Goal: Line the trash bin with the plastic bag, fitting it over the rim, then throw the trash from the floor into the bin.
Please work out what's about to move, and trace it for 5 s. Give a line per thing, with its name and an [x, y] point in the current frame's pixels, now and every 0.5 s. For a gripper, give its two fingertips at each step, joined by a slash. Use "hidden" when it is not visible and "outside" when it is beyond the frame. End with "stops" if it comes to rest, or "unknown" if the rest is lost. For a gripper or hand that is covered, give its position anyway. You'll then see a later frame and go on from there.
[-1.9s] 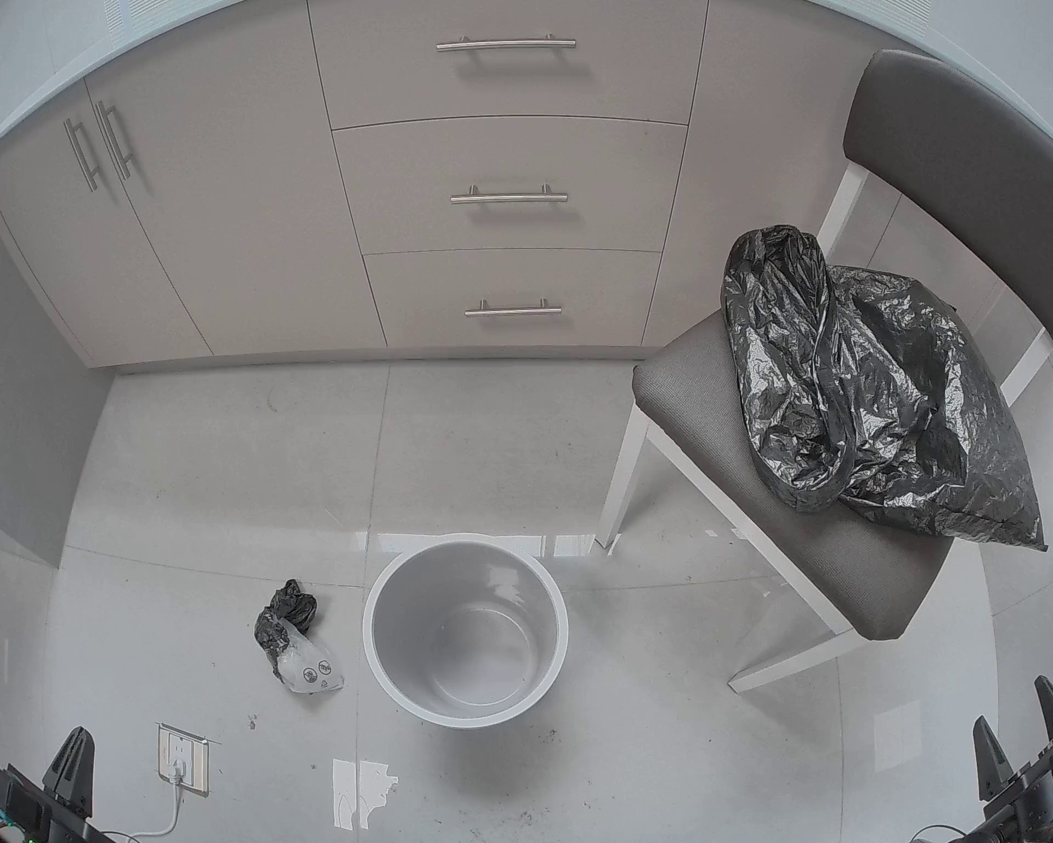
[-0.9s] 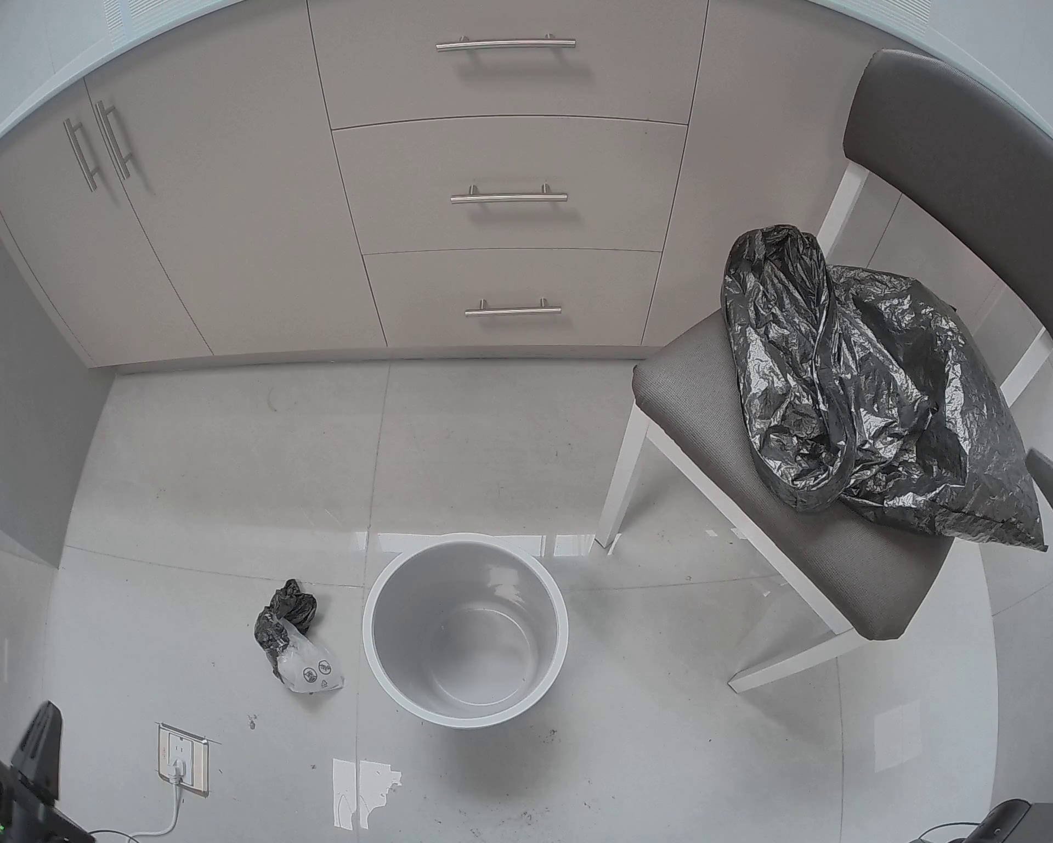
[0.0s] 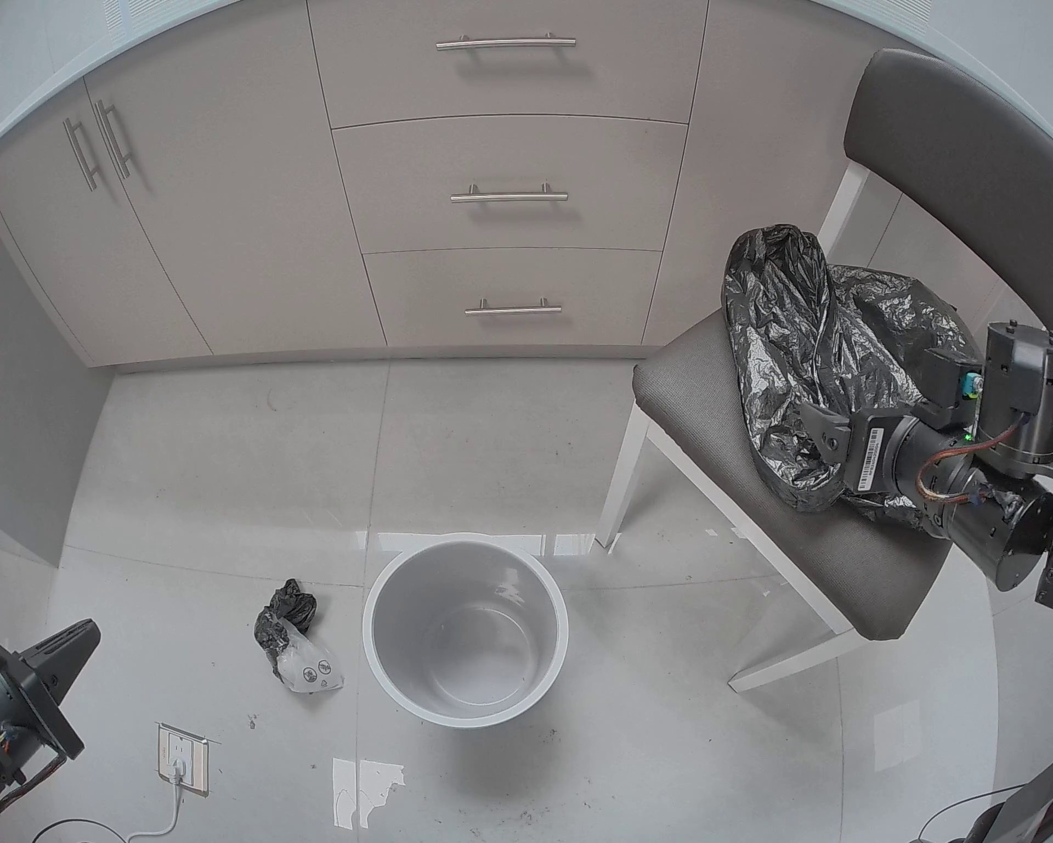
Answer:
black plastic bag: [874, 395] [874, 396] [874, 398] [868, 404] [840, 430] [811, 456] [813, 504] [827, 531] [845, 552] [854, 569] [861, 585]
robot's left gripper: [92, 626]/[95, 627] [106, 621]/[108, 622] [110, 616]/[113, 616] [113, 620]/[116, 620] [113, 615]/[116, 616] [162, 646]/[163, 646] [200, 671]/[199, 671] [248, 651]/[247, 650] [296, 613]/[311, 596] [429, 618]/[468, 610] [509, 598]/[556, 582]
robot's right gripper: [810, 397]/[902, 399] [813, 445]/[902, 448] [809, 445]/[896, 449] [849, 459]/[855, 459] [792, 468]/[796, 470] [784, 534]/[784, 536] [866, 543]/[862, 544] [893, 482]/[888, 485] [936, 499]/[931, 502] outside/[1046, 465] outside/[1045, 451]

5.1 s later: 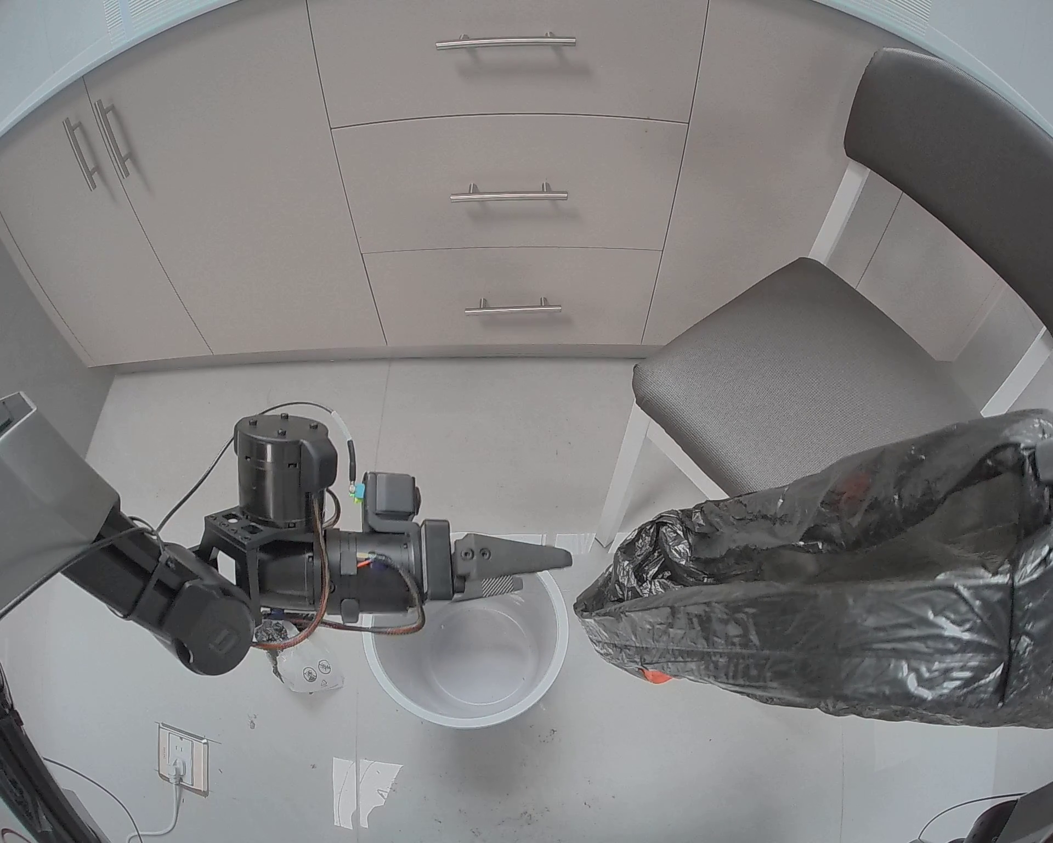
black plastic bag: [862, 588] [867, 598] [880, 608] [880, 611] [887, 614] [895, 627] [878, 642] [838, 651] [709, 635] [581, 620] [495, 620]
robot's left gripper: [519, 582]/[565, 557] [559, 546]/[606, 515] [649, 632]/[713, 622] [633, 641]/[696, 650] [625, 621]/[694, 626] [656, 629]/[730, 638] [702, 635]/[726, 634] [688, 599]/[691, 598] [517, 545]/[519, 543] [395, 545]/[396, 543] [306, 511]/[306, 508]
robot's right gripper: [1049, 449]/[1039, 453] [1035, 465]/[1024, 469] [1051, 468]/[1040, 472] outside/[1048, 469] outside outside outside outside [918, 582]/[914, 578] [764, 616]/[761, 611] [579, 660]/[580, 656]

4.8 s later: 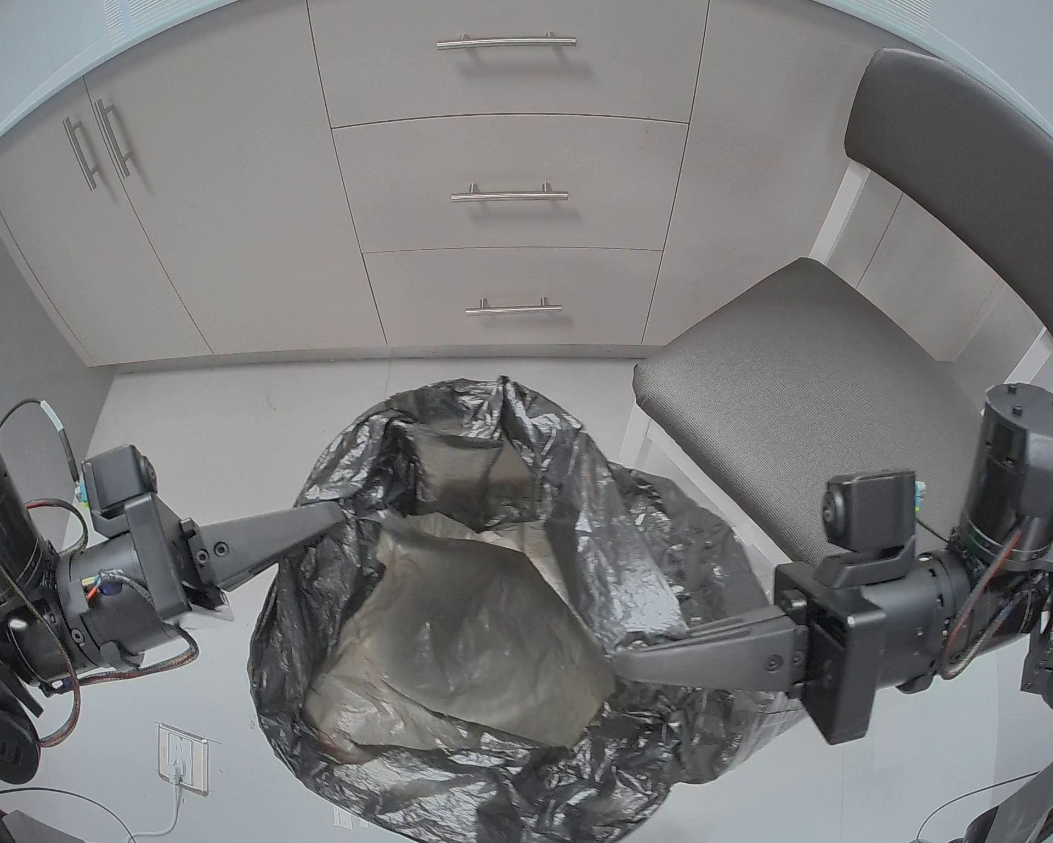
black plastic bag: [503, 611] [483, 634] [493, 645] [484, 647] [479, 649] [477, 652] [476, 650] [477, 641] [484, 641] [491, 641] [497, 641]
robot's left gripper: [334, 514]/[334, 512] [304, 534]/[304, 532] [310, 556]/[310, 553] [301, 556]/[302, 553] [300, 541]/[301, 538] [303, 576]/[304, 573] [324, 567]/[325, 564] [336, 565]/[338, 562] [355, 568]/[357, 566] [365, 563]/[367, 562] [371, 568]/[373, 566]
robot's right gripper: [624, 654]/[624, 650] [574, 663]/[575, 659] [512, 607]/[515, 605] [411, 611]/[415, 610] [385, 603]/[389, 602] [361, 648]/[366, 647] [382, 631]/[386, 630] [396, 604]/[401, 603] [411, 572]/[416, 572] [427, 560]/[431, 560] [435, 562]/[440, 561]

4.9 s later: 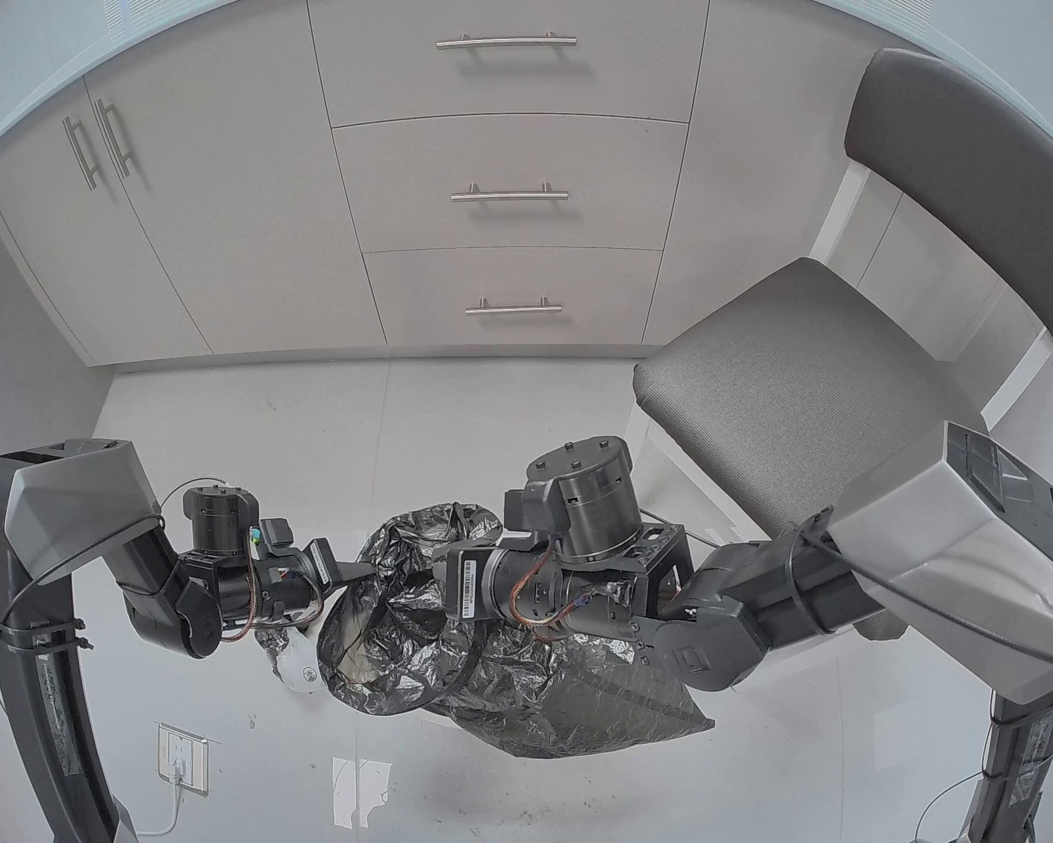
robot's left gripper: [370, 569]/[372, 568] [355, 582]/[392, 550] [340, 574]/[382, 542] [316, 587]/[369, 560] [335, 585]/[392, 555] [330, 605]/[394, 583] [339, 587]/[401, 600] [381, 623]/[445, 656] [404, 624]/[468, 661] [423, 614]/[487, 648] [464, 641]/[466, 642]

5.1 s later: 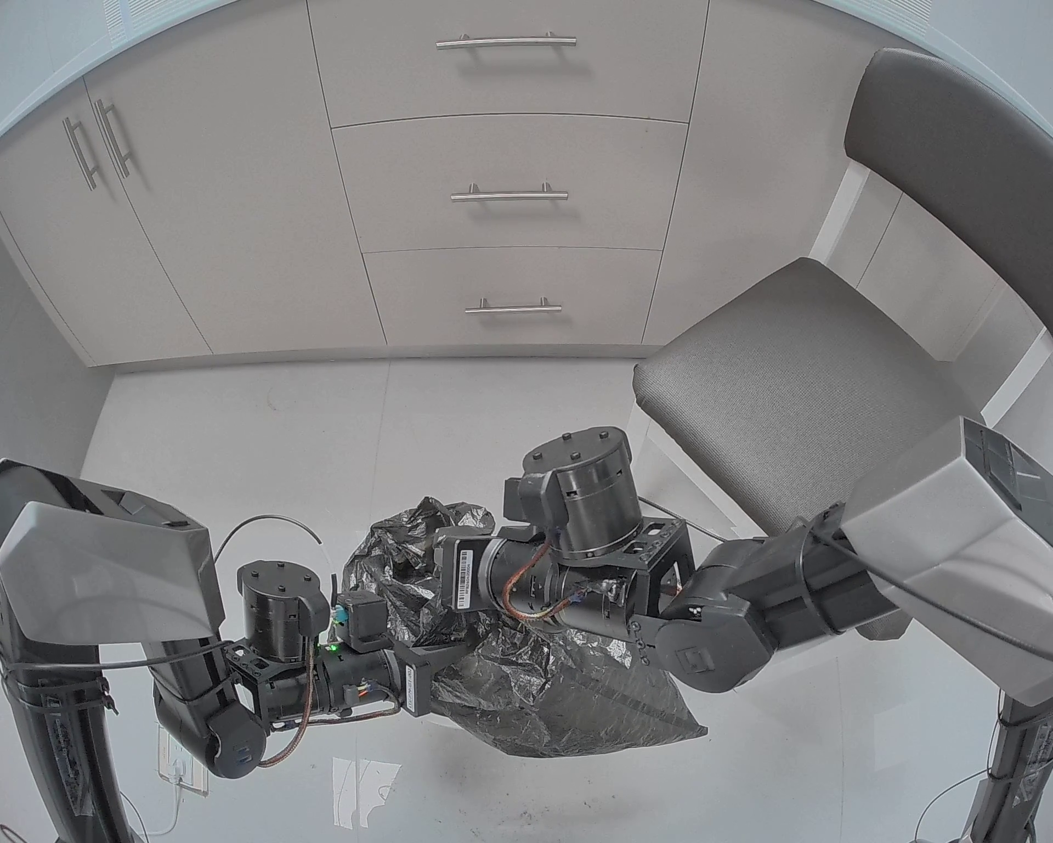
black plastic bag: [505, 639] [507, 637] [513, 633] [518, 629] [518, 629] [516, 628] [510, 626] [500, 623] [484, 618] [470, 614] [463, 611]
robot's left gripper: [462, 644]/[465, 646] [456, 628]/[459, 629] [450, 624]/[453, 625] [423, 605]/[426, 606] [418, 594]/[420, 594] [414, 588]/[416, 588] [411, 588]/[413, 589] [410, 590]/[413, 591] [408, 593]/[411, 593] [409, 592]/[412, 592] [407, 584]/[409, 585]
robot's right gripper: [436, 546]/[440, 546] [445, 564]/[452, 564] [422, 543]/[520, 540] [506, 574]/[599, 550] [557, 643]/[643, 605] [564, 678]/[649, 635] [556, 698]/[638, 653] [587, 675]/[591, 673] [531, 646]/[535, 644] [462, 628]/[466, 626] [426, 609]/[430, 607]

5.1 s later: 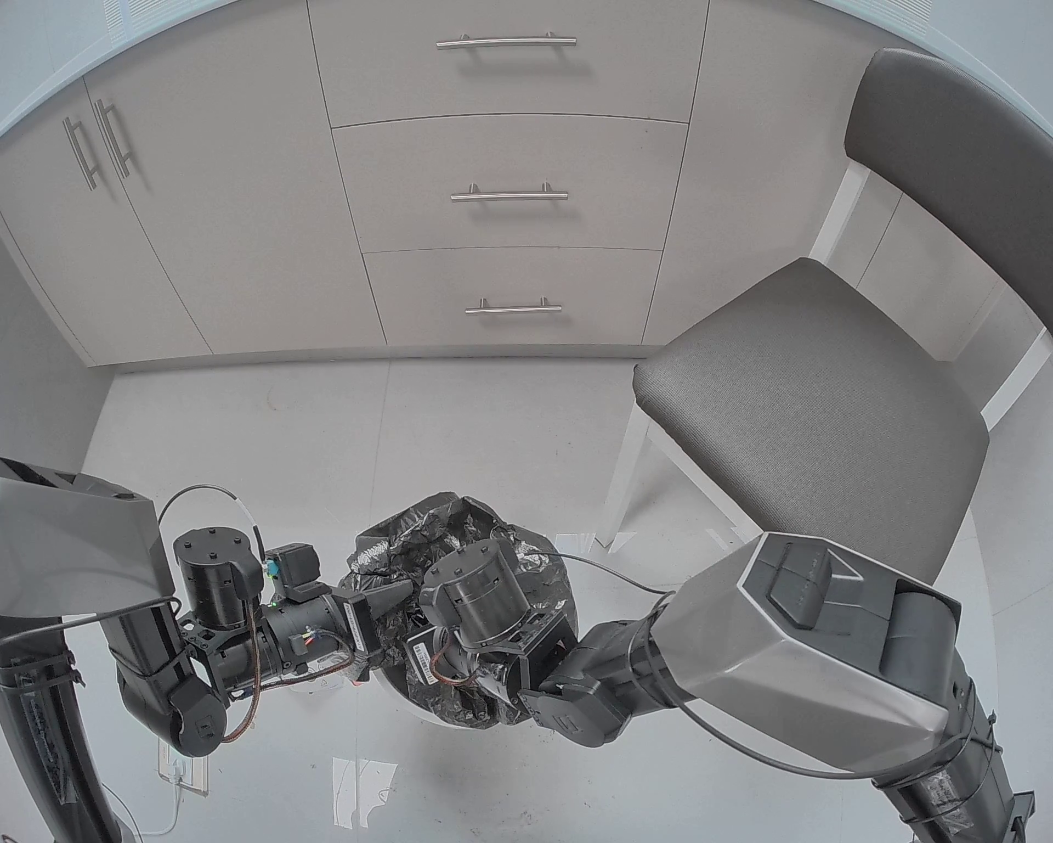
robot's right gripper: [427, 611]/[431, 609] [442, 616]/[445, 614] [439, 624]/[443, 622] [445, 618]/[449, 617] [454, 615]/[463, 612] [407, 640]/[486, 606] [409, 654]/[493, 616] [438, 659]/[525, 620] [474, 666]/[562, 628] [485, 665]/[569, 629] [459, 658]/[539, 620]

